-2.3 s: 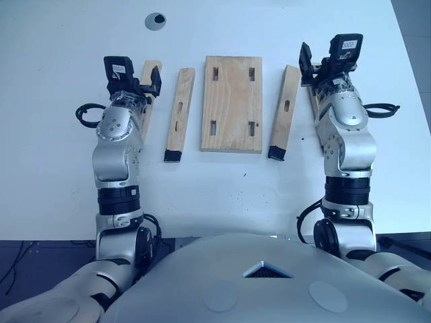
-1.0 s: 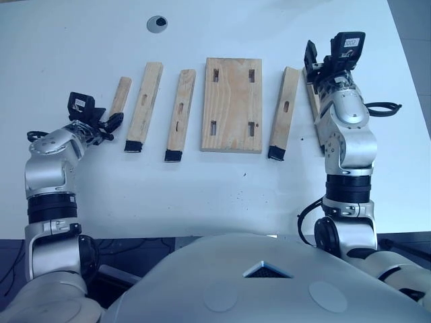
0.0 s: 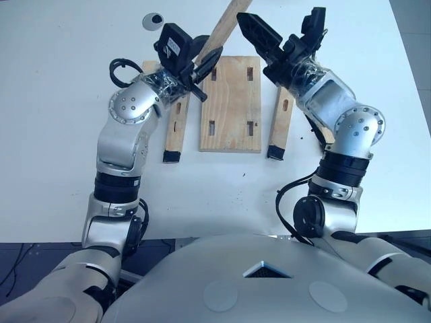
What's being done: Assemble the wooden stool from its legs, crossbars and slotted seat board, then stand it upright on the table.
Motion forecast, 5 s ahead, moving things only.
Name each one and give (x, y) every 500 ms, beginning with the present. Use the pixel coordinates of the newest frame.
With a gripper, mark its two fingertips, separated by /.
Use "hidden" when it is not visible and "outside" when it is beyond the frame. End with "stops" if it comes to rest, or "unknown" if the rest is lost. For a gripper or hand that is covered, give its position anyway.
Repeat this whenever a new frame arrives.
short wooden crossbar: (221, 32) (234, 50) (234, 52) (282, 45) (305, 69) (312, 83) (319, 82) (331, 86) (343, 86) (343, 83) (339, 81)
wooden leg with black tip: (285, 112) (285, 112) (285, 112) (285, 112) (286, 113) (289, 113) (291, 112) (302, 110) (307, 108) stops
left gripper: (209, 36)/(223, 47) (221, 55)/(233, 68) (220, 58)/(233, 70) (212, 53)/(226, 65) (193, 51)/(208, 60) (182, 55)/(198, 63) (181, 55)/(197, 62) (179, 51)/(196, 59) (179, 52)/(195, 59) (180, 53)/(197, 60) (182, 53)/(199, 60)
right gripper: (238, 13)/(252, 14) (247, 6)/(251, 23) (246, 17)/(250, 28) (297, 17)/(302, 22) (320, 46)/(328, 48) (330, 60)/(339, 62) (340, 59)/(350, 61) (354, 65)/(364, 67) (367, 66)/(378, 69) (366, 63)/(376, 65) (357, 60)/(368, 63)

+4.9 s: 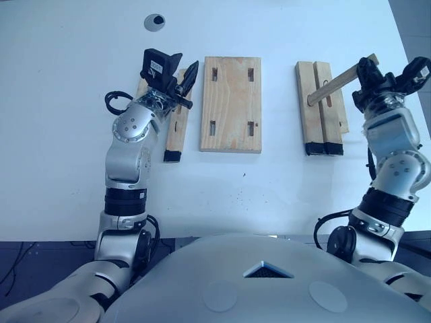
short wooden crossbar: (341, 81) (330, 84) (323, 86) (321, 87) (327, 85) (319, 86) hidden (271, 5) (251, 5) (212, 44) (213, 65)
wooden leg with black tip: (310, 108) (309, 110) (305, 112) (305, 112) (306, 111) (302, 110) (292, 19) (251, 32) (234, 37) (174, 61) (167, 72)
left gripper: (182, 53)/(199, 61) (185, 52)/(200, 59) (182, 59)/(198, 65) (188, 65)/(204, 69) (186, 63)/(202, 67) (181, 59)/(197, 63) (196, 13)/(216, 15) (205, 0)/(227, 0) (179, 0)/(200, 0) (152, 13)/(166, 18) (160, 24)/(171, 36)
right gripper: (362, 59)/(372, 61) (339, 65)/(354, 70) (308, 112)/(319, 109) (302, 119)/(318, 111) (299, 120)/(320, 110) (301, 130)/(320, 121) (286, 39)/(309, 24) (273, 73)/(288, 47) (267, 94)/(281, 66) (274, 90)/(293, 72) (276, 88)/(296, 73)

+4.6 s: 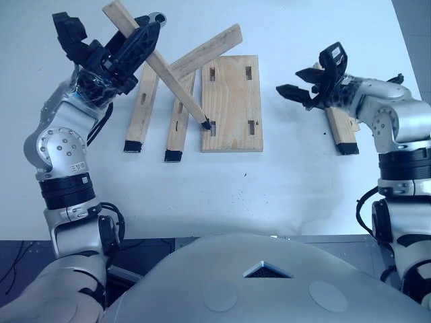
short wooden crossbar: (204, 54) (215, 67) (227, 81) (233, 87) (239, 92) (244, 98) stops
wooden leg with black tip: (160, 67) (168, 73) (176, 79) (182, 83) (188, 88) (194, 92) stops
wooden leg with black tip: (180, 114) (180, 114) (180, 114) (180, 114) (180, 114) (180, 114) (179, 112) (179, 114) hidden hidden (249, 9)
slotted wooden seat board: (232, 104) (232, 104) (232, 104) (233, 102) (234, 99) (236, 97) stops
left gripper: (147, 16)/(160, 22) (164, 26)/(174, 40) (180, 36)/(189, 57) (164, 56)/(178, 74) (147, 75)/(166, 90) (131, 94)/(155, 107) (163, 121)/(185, 132) (164, 127)/(181, 136) (170, 25)/(189, 27) (207, 0)/(230, 8) (243, 0)/(268, 19)
right gripper: (276, 88)/(296, 73) (276, 88)/(296, 73) (277, 88)/(296, 74) (276, 91)/(296, 78) (276, 94)/(295, 82) (275, 98)/(295, 86) (312, 39)/(333, 42) (318, 29)/(340, 34) outside outside outside

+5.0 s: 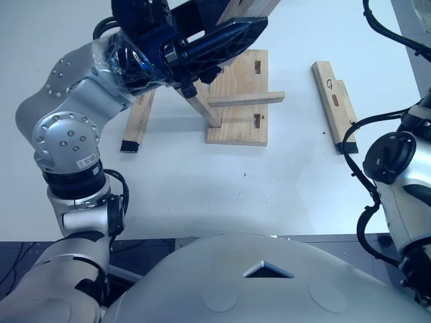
short wooden crossbar: (246, 99) (244, 96) (246, 96) (246, 96) (246, 96) (246, 96) (246, 96) (246, 96) (246, 96) (246, 96) (242, 86)
wooden leg with black tip: (195, 90) (194, 90) (194, 90) (194, 90) (194, 90) (194, 90) (194, 90) (194, 90) (194, 90) (194, 90) (191, 77)
wooden leg with black tip: (249, 9) (246, 9) (271, 8) (281, 27) (290, 45) (294, 55) (297, 56) (298, 56) (298, 57) (297, 58) (298, 65)
left gripper: (243, 0)/(268, 19) (236, 0)/(263, 15) outside outside (162, 0)/(192, 0) (164, 0)/(194, 0) (166, 0)/(197, 0) stops
right gripper: outside outside outside outside (304, 18)/(312, 7) (304, 23)/(311, 12) (305, 27)/(311, 14) (305, 30)/(311, 14) (303, 35)/(309, 17) (301, 39)/(307, 20) (301, 61)/(306, 35)

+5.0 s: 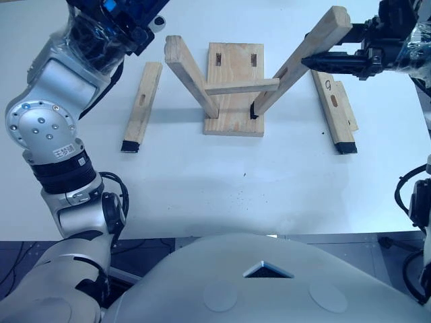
short wooden crossbar: (242, 86) (241, 79) (242, 73) (238, 71) (221, 72) (207, 74) (198, 76) (195, 75) (196, 72) (189, 74) (147, 85)
wooden leg with black tip: (191, 77) (192, 73) (195, 68) (190, 65) (173, 66) (158, 66) (147, 69) (144, 70) (145, 69) (137, 71) (88, 74)
wooden leg with black tip: (298, 65) (294, 64) (293, 62) (288, 60) (272, 61) (258, 63) (249, 62) (246, 59) (243, 54) (234, 56) (197, 74)
slotted wooden seat board: (235, 90) (232, 86) (233, 82) (230, 80) (220, 81) (210, 82) (203, 83) (199, 83) (199, 84) (194, 84) (150, 90)
left gripper: (168, 0)/(198, 0) (182, 0)/(210, 0) (194, 0)/(219, 0) (192, 0)/(217, 0) (187, 10)/(211, 12) (197, 33)/(221, 42) outside (98, 20)/(123, 21) (100, 20)/(125, 21) (88, 25)/(114, 24) outside
right gripper: (301, 61)/(306, 35) (295, 65)/(301, 37) (293, 66)/(301, 37) (288, 66)/(299, 36) (270, 69)/(282, 39) (254, 71)/(266, 41) (245, 71)/(258, 41) (244, 67)/(255, 38) (241, 61)/(250, 33) (230, 66)/(237, 38) (196, 87)/(201, 58)

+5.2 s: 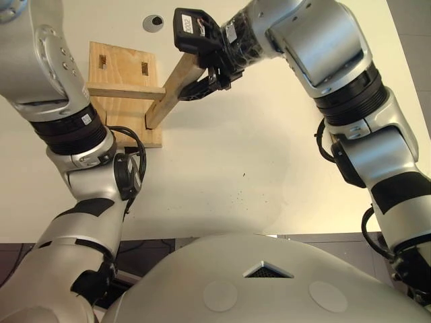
short wooden crossbar: (123, 91) (117, 91) (119, 87) (123, 83) (138, 75) (163, 63) (197, 74) (205, 77) (200, 77) (193, 77) (193, 78)
wooden leg with black tip: (59, 75) (52, 73) (57, 66) (66, 58) (98, 41) (119, 39) (150, 55) (158, 59) (172, 52) (193, 41) (194, 42)
wooden leg with black tip: (176, 83) (170, 82) (172, 82) (176, 81) (185, 86) (211, 66) (244, 66) (251, 67) (224, 83) (182, 105) (179, 105)
wooden leg with black tip: (133, 110) hidden hidden hidden (120, 110) (120, 109) hidden hidden (120, 108) stops
slotted wooden seat board: (124, 95) (121, 94) (120, 91) (119, 87) (120, 79) (159, 72) (208, 84) (218, 87) (225, 100) (235, 121) (234, 122)
left gripper: outside (121, 28)/(147, 32) (90, 22)/(117, 22) (51, 13)/(80, 10) (61, 3)/(91, 1) (80, 13)/(108, 9) (108, 30)/(132, 28) (133, 66)/(157, 69) (145, 74)/(167, 79) (152, 78)/(170, 85) (181, 153)/(191, 164)
right gripper: (178, 98)/(182, 68) (172, 96)/(176, 67) (175, 95)/(179, 66) (179, 93)/(184, 66) (195, 98)/(199, 71) (211, 77)/(217, 49) (191, 17)/(197, 9) (221, 46)/(225, 35) (233, 85)/(236, 70) (221, 93)/(224, 81) (245, 86)/(249, 75)

